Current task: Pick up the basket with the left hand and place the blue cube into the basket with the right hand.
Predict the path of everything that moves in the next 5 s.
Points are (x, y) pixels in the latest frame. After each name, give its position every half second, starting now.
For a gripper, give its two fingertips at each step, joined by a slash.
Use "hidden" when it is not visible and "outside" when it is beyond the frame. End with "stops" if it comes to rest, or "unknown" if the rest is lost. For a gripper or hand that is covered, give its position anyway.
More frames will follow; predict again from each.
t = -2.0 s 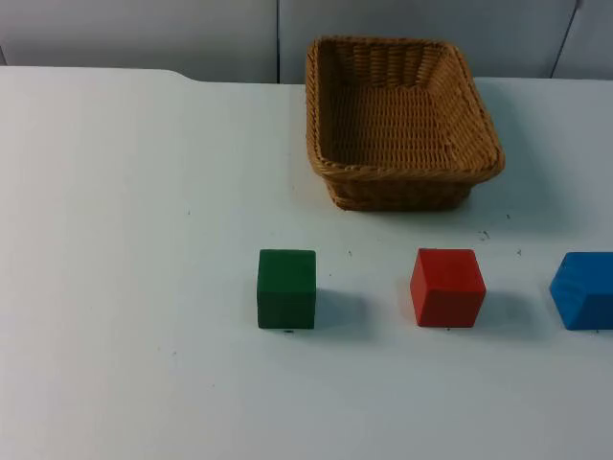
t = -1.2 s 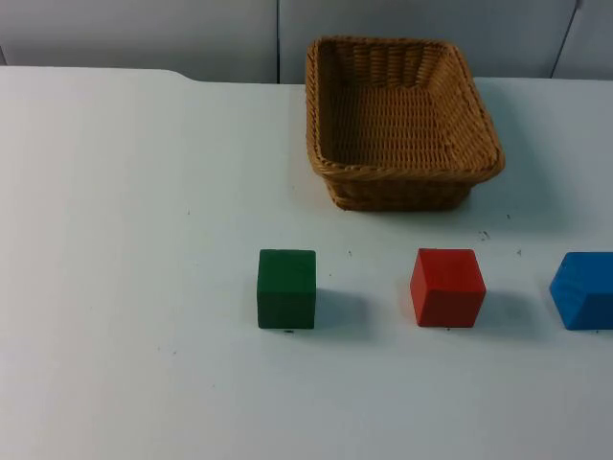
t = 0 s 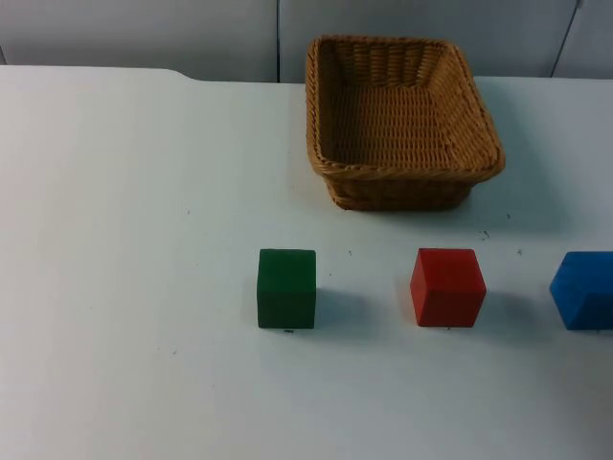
brown wicker basket: (400, 123) (400, 123) (400, 123) (399, 122) (394, 119) (385, 74) (336, 37) (257, 84) (231, 109) (206, 133) (194, 149)
left gripper: outside (199, 70)/(289, 59) (274, 134)/(350, 124) (290, 148)/(344, 139) (301, 145)/(325, 139) (285, 90)/(310, 86) (221, 54)/(251, 48) (129, 105)/(164, 97) (96, 135)/(132, 126) (63, 166)/(99, 154) (45, 185)/(82, 172)

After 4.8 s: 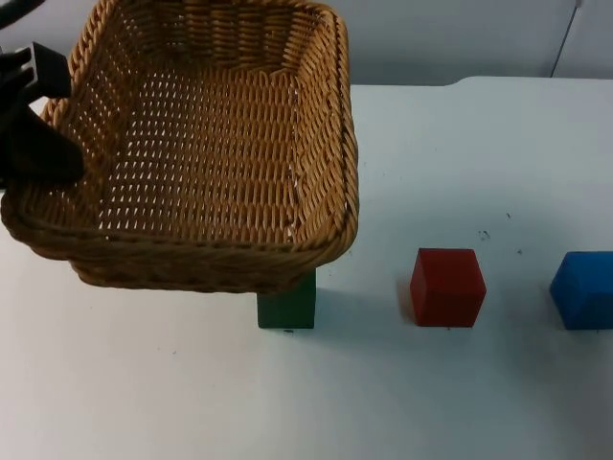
brown wicker basket: (191, 148) (198, 150) (198, 151) (198, 151) (199, 151) (200, 151) (202, 149) stops
blue cube: (593, 290) (593, 290) (593, 290) (601, 292) (605, 293) hidden hidden hidden (231, 18) (223, 92) (219, 120)
right gripper: outside (592, 233)/(611, 233) (570, 284)/(611, 284) (577, 295)/(611, 290) (579, 301)/(611, 293) outside outside outside (203, 23)/(257, 13) (196, 111)/(249, 78) (193, 118)/(249, 81)

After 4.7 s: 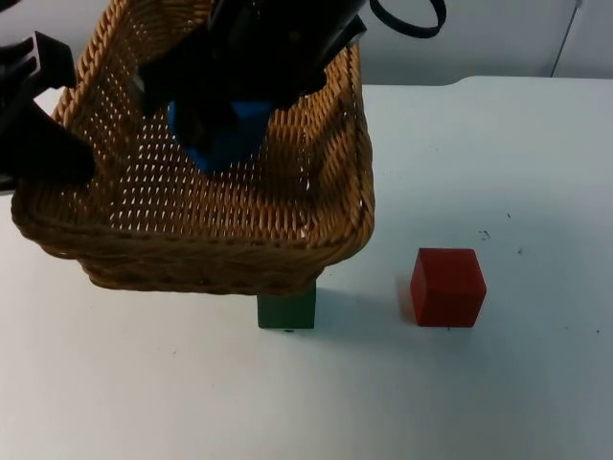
brown wicker basket: (203, 148) (204, 148) (205, 148) (203, 146) (190, 147) (175, 175) (156, 187) (138, 199) (127, 206) stops
blue cube: (219, 121) (218, 119) (217, 117) (213, 115) (198, 119) (183, 153) (166, 166) (148, 179) (138, 187) stops
left gripper: (53, 183)/(91, 172) (54, 183)/(92, 171) (55, 183)/(93, 171) (54, 182)/(92, 170) (45, 184)/(82, 172) (38, 208)/(72, 199) (27, 220)/(59, 212) (16, 233)/(45, 225) (10, 241)/(37, 233) outside outside
right gripper: (193, 147)/(245, 103) (192, 100)/(252, 67) (191, 53)/(258, 30) (190, 15)/(263, 0) outside outside outside outside outside outside outside

